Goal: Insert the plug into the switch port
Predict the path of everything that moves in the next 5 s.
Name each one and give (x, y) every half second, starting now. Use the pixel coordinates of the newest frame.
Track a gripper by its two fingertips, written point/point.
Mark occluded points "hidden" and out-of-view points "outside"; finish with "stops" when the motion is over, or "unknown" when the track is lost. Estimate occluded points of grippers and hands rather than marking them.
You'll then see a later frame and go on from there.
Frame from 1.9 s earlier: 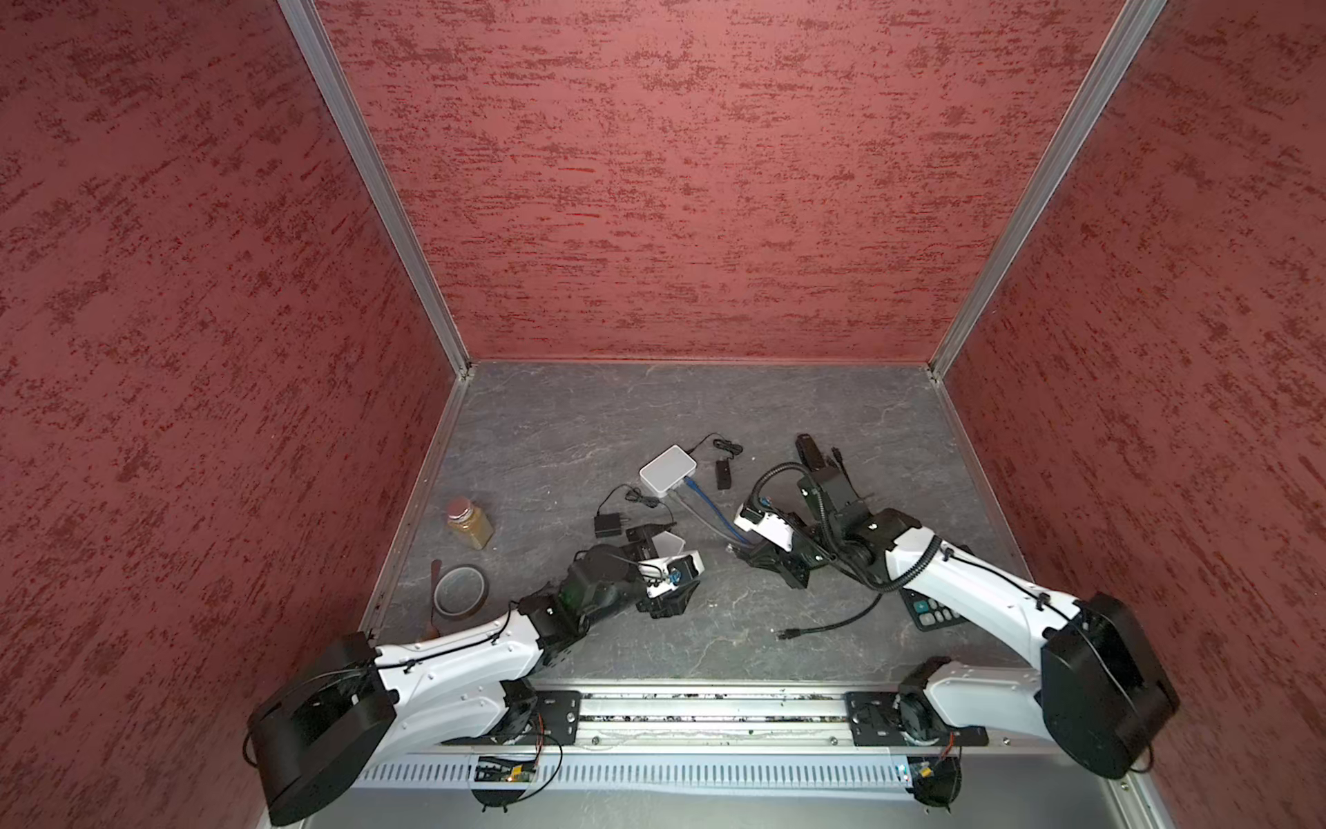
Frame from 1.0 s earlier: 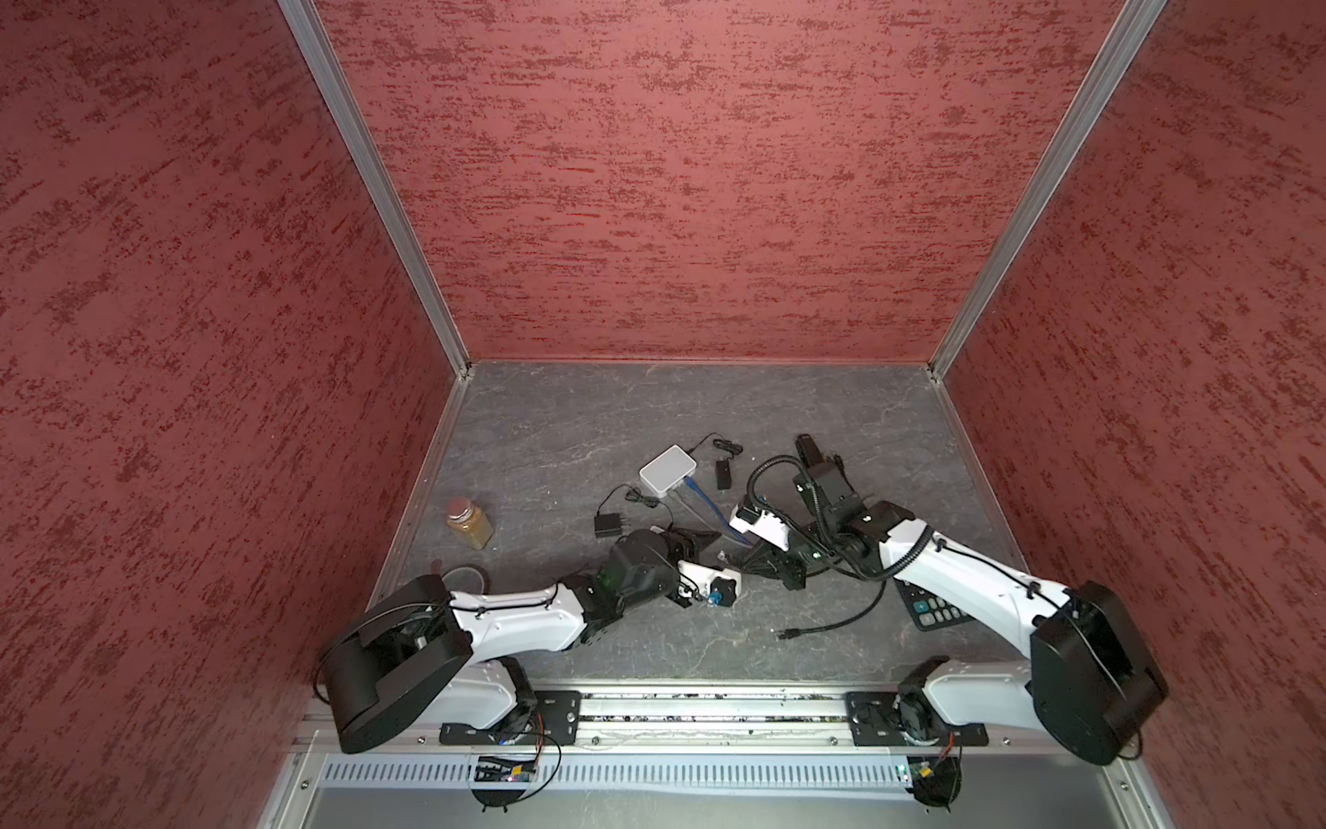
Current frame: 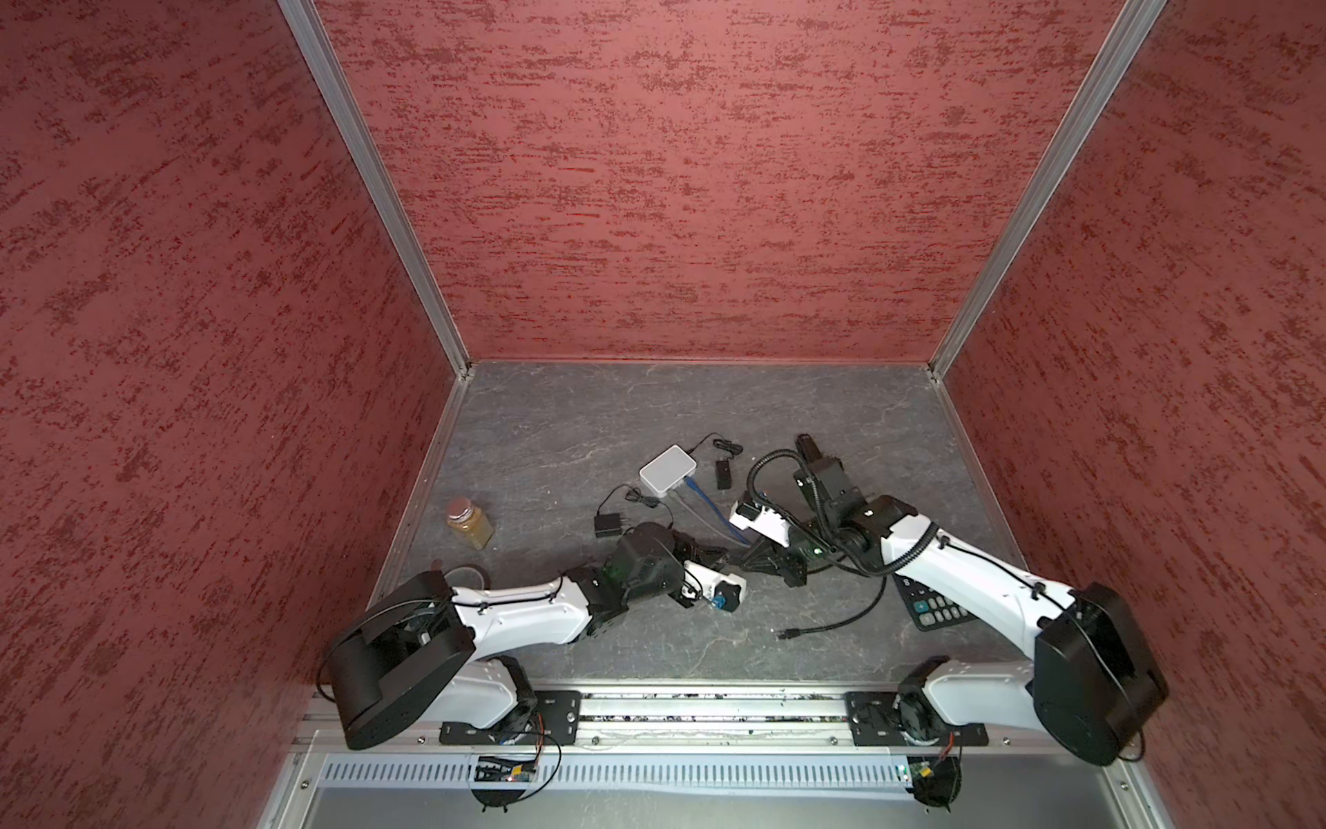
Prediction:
robot's left gripper: (727, 552)/(726, 558) (721, 553)/(721, 559) (706, 556)/(707, 563) (707, 563)/(707, 570) (706, 562)/(707, 569) (697, 534)/(706, 578) (653, 469)/(693, 502) (628, 526)/(673, 534) (632, 545)/(675, 548) stops
robot's right gripper: (742, 567)/(742, 564) (740, 566)/(742, 549) (739, 578)/(739, 551) (715, 576)/(715, 557) (711, 570)/(711, 560) (708, 567)/(708, 562) (713, 564)/(714, 559) (707, 562)/(709, 558) (702, 569)/(704, 564) (694, 565)/(697, 560) (691, 567)/(693, 563)

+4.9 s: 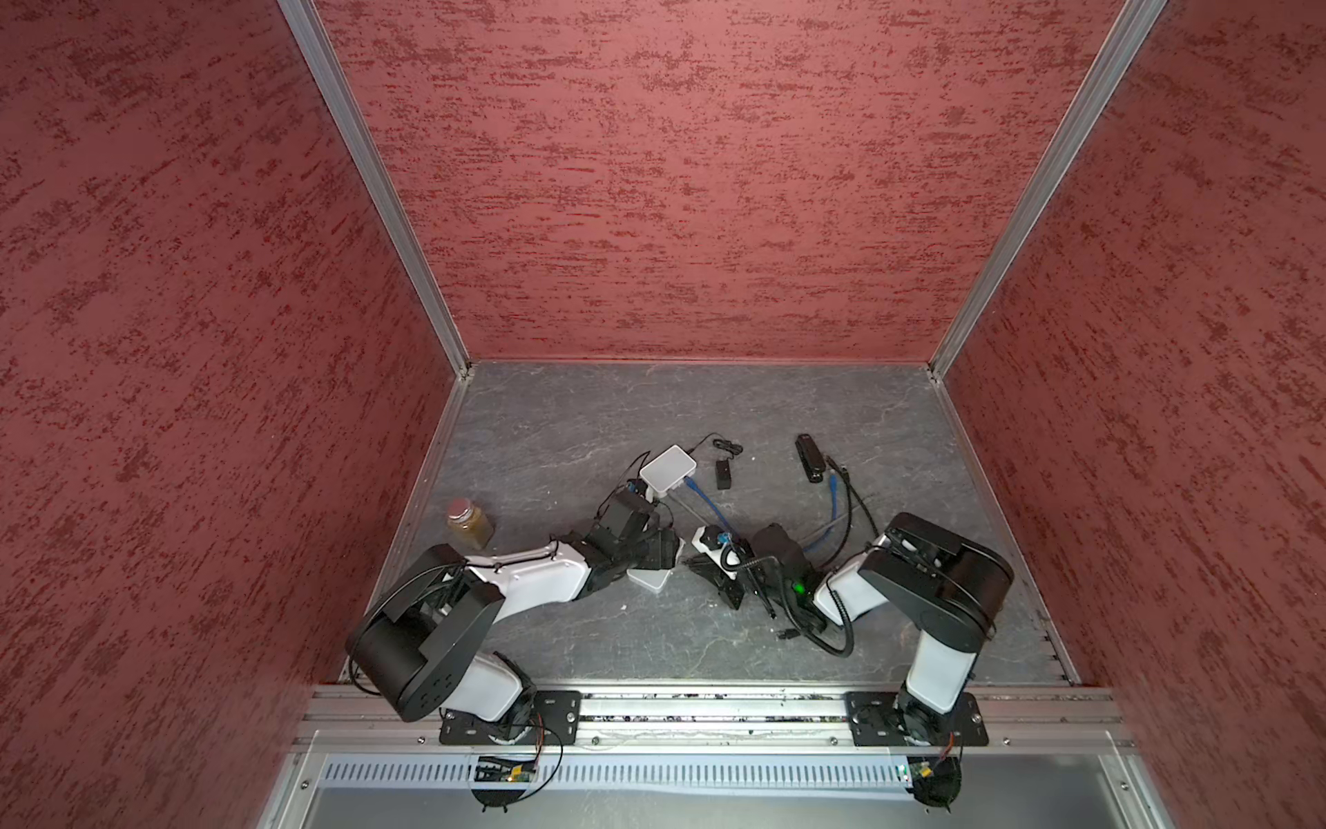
robot's left gripper: (640, 542)/(678, 544) (642, 542)/(679, 543) (646, 544)/(682, 545) (651, 540)/(685, 542) (656, 537)/(690, 541) (664, 533)/(696, 540) (654, 537)/(694, 543) (650, 514)/(696, 521) (628, 517)/(675, 523) (624, 518)/(671, 528) (650, 527)/(695, 556)
robot's right gripper: (692, 567)/(694, 562) (690, 567)/(692, 563) (688, 565)/(690, 561) (689, 564)/(691, 559) (691, 561)/(693, 556) (693, 560)/(695, 555) (690, 565)/(692, 560) (692, 564)/(694, 559) (683, 558)/(688, 550) (681, 551)/(694, 529) (699, 512)/(717, 492)

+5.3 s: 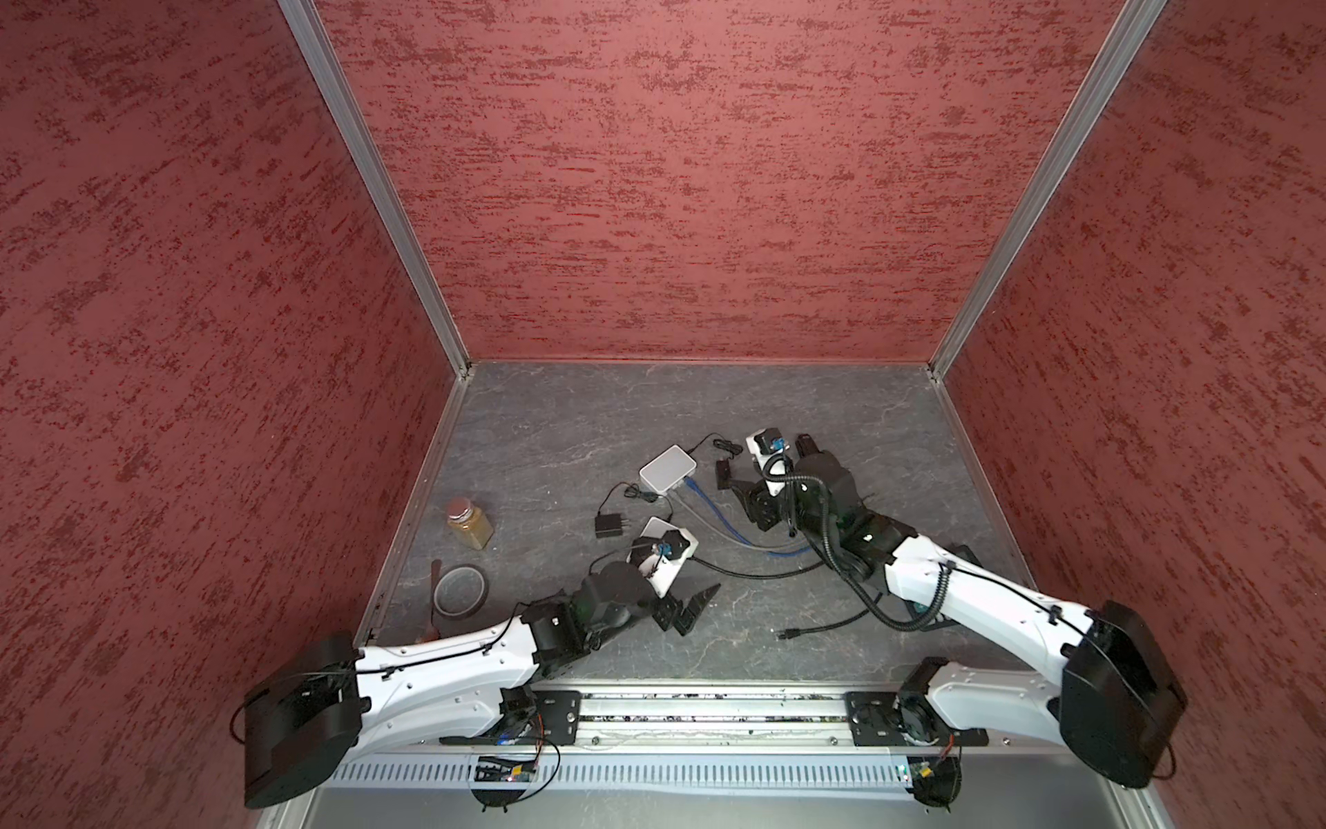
black network cable: (883, 580) (883, 580) (883, 580) (883, 580) (883, 580) (884, 578) (881, 571) (874, 563) (843, 555) (823, 558) (807, 568)
robot's left gripper: (678, 543)/(717, 586) (735, 563)/(762, 614) (763, 589)/(780, 634) (769, 610)/(783, 646) (777, 612)/(788, 643) (777, 615)/(786, 640) (778, 616)/(783, 630) (777, 614)/(779, 622) (729, 602)/(731, 609) (712, 571)/(715, 578) (704, 564)/(708, 571)
robot's right gripper: (732, 482)/(756, 466) (766, 460)/(794, 449) (817, 456)/(848, 450) (835, 453)/(866, 449) (835, 456)/(865, 452) (834, 463)/(863, 459) (832, 462)/(861, 457) (825, 461)/(852, 456) (801, 459)/(824, 450) (775, 496)/(787, 477) (740, 541)/(743, 513)

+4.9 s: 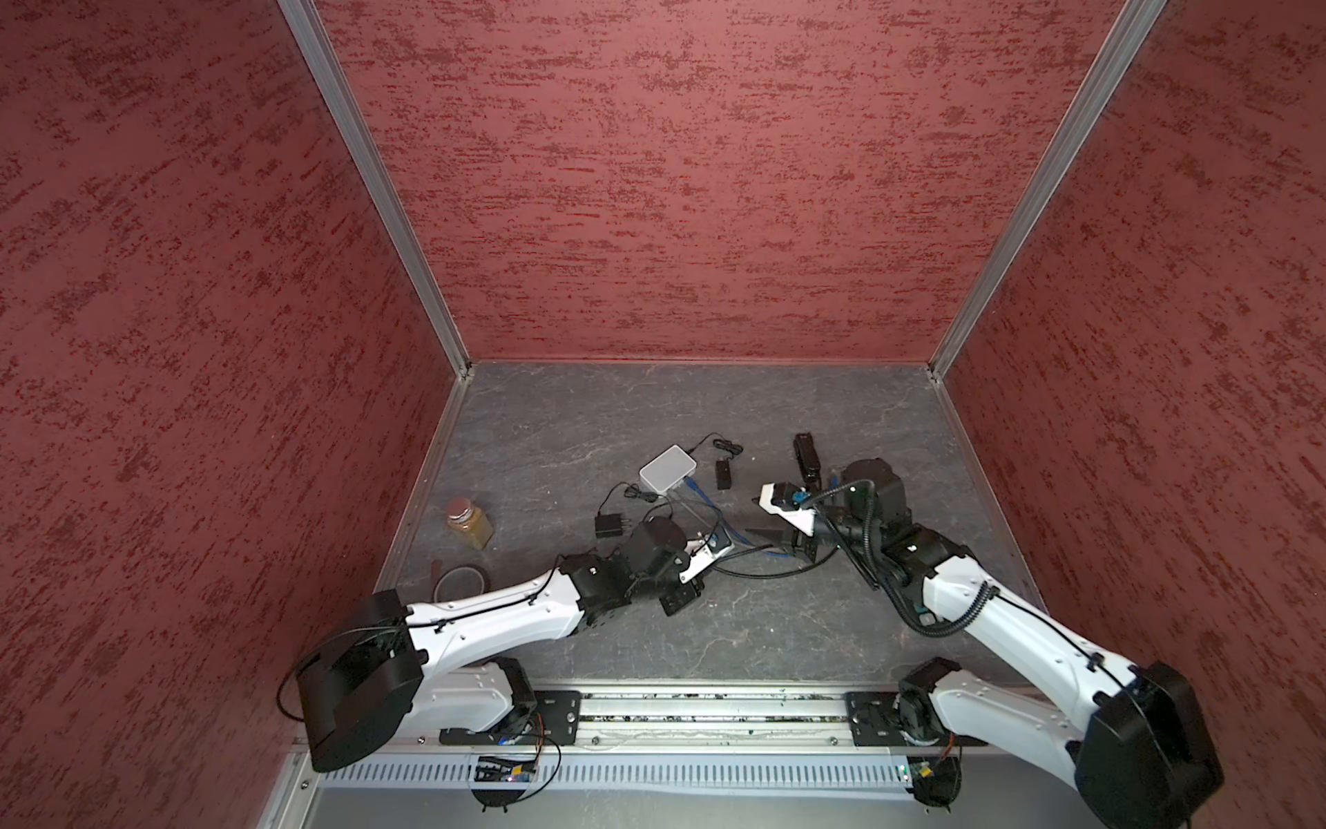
robot's left gripper: (704, 564)/(708, 571) (706, 567)/(709, 573) (709, 567)/(712, 574) (711, 560)/(714, 567) (712, 554)/(716, 562) (716, 557)/(719, 565) (714, 558)/(717, 565) (711, 554)/(718, 568) (667, 517)/(697, 553) (632, 537)/(668, 554) (613, 547)/(649, 551)
robot's right gripper: (746, 531)/(751, 503) (732, 559)/(732, 532) (727, 568)/(725, 543) (723, 568)/(721, 549) (724, 569)/(723, 553) (722, 566)/(721, 549) (722, 565)/(721, 553) (721, 564)/(720, 558) (726, 563)/(727, 557) (721, 578)/(722, 572) (704, 593)/(705, 587)

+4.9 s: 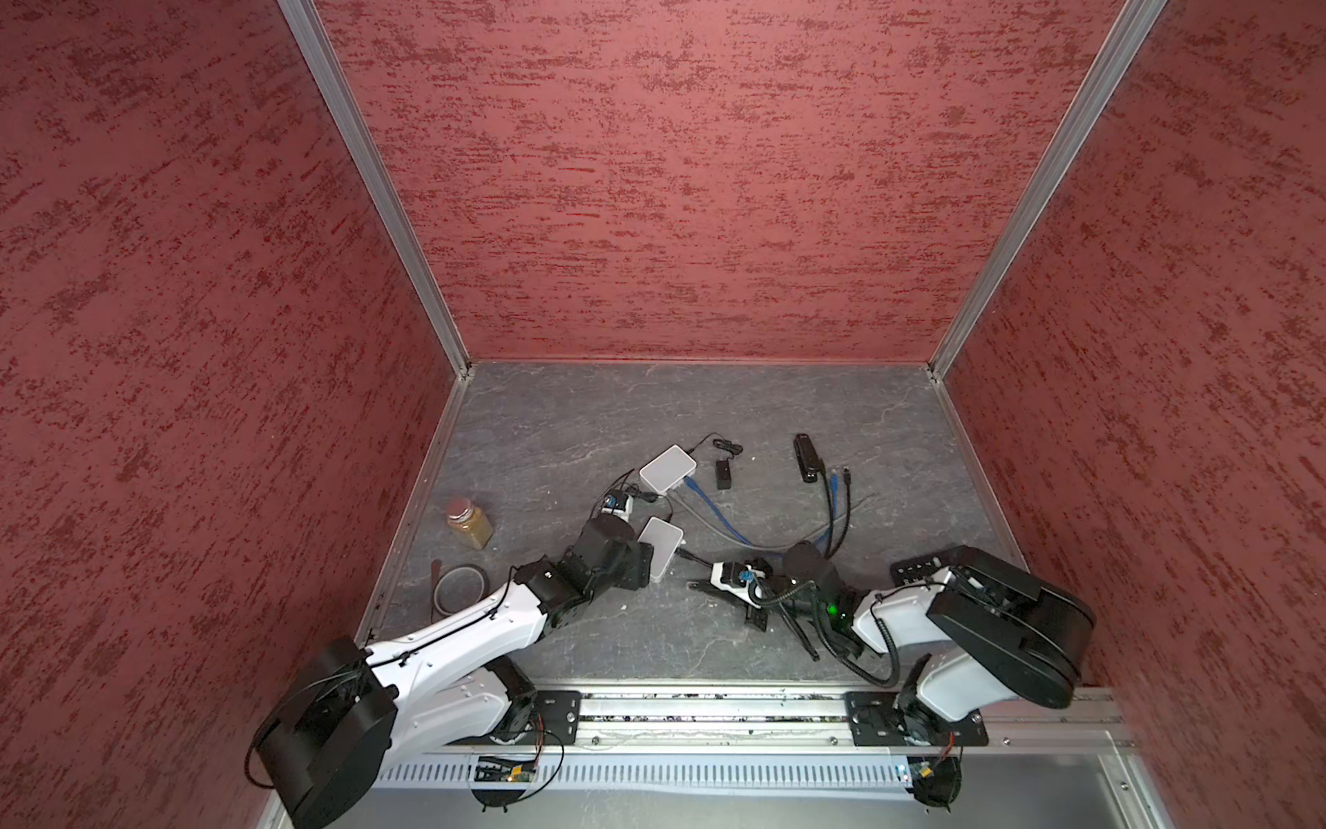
robot's left gripper: (615, 545)/(652, 551) (612, 554)/(647, 555) (632, 544)/(660, 545) (636, 553)/(663, 555) (637, 554)/(663, 556) (639, 556)/(665, 558) (652, 557)/(676, 558) (654, 559)/(678, 560) (658, 557)/(681, 561) stops

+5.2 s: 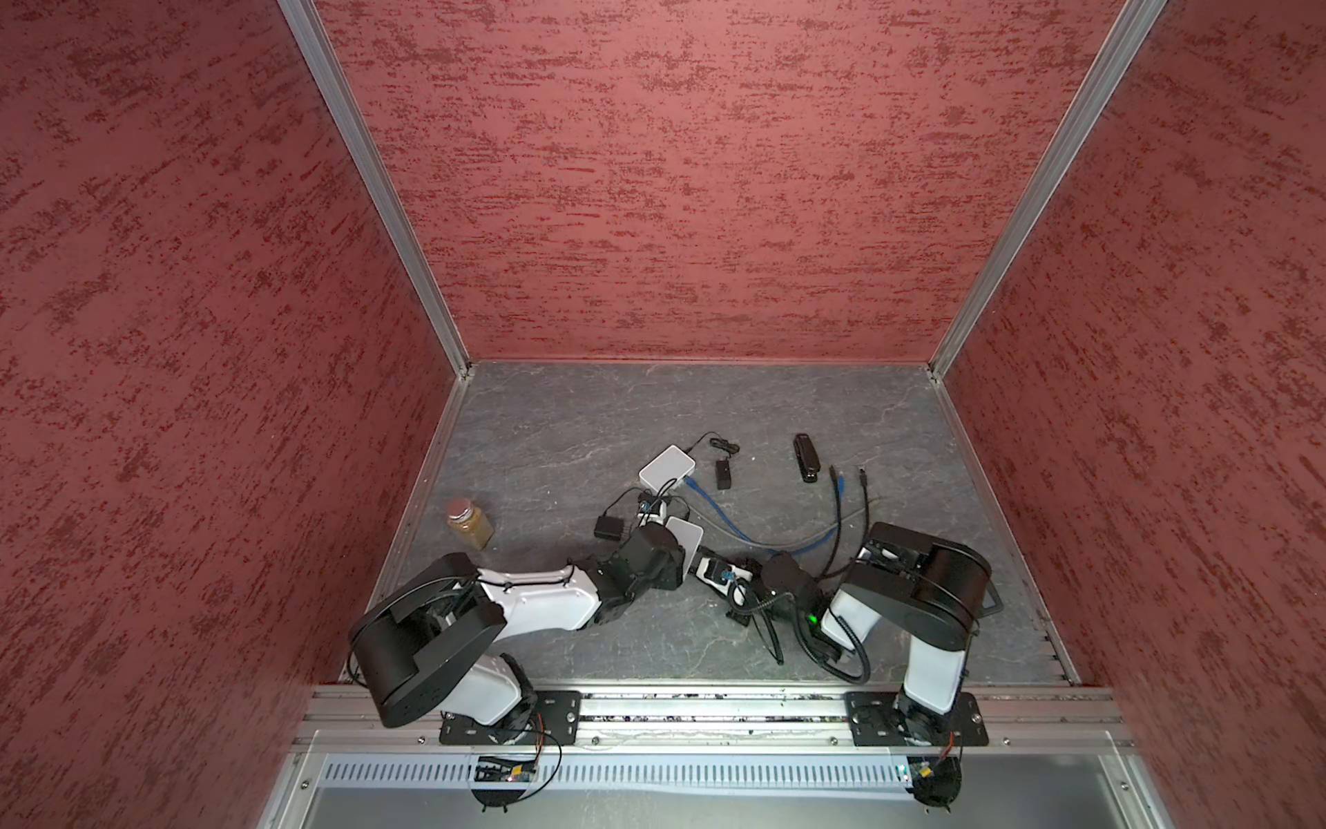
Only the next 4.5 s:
robot's left gripper: (658, 552)/(686, 555) (658, 529)/(703, 535) (640, 509)/(686, 513) (605, 515)/(653, 515) (580, 515)/(630, 511) (537, 516)/(588, 504) (506, 500)/(560, 492) (501, 491)/(552, 483) (515, 461)/(564, 458) (508, 460)/(557, 454)
robot's right gripper: (700, 578)/(702, 573) (695, 576)/(697, 571) (695, 578)/(697, 571) (682, 588)/(706, 541) (675, 544)/(706, 500) (760, 481)/(805, 459) (829, 488)/(878, 481) (855, 469)/(905, 470) stops

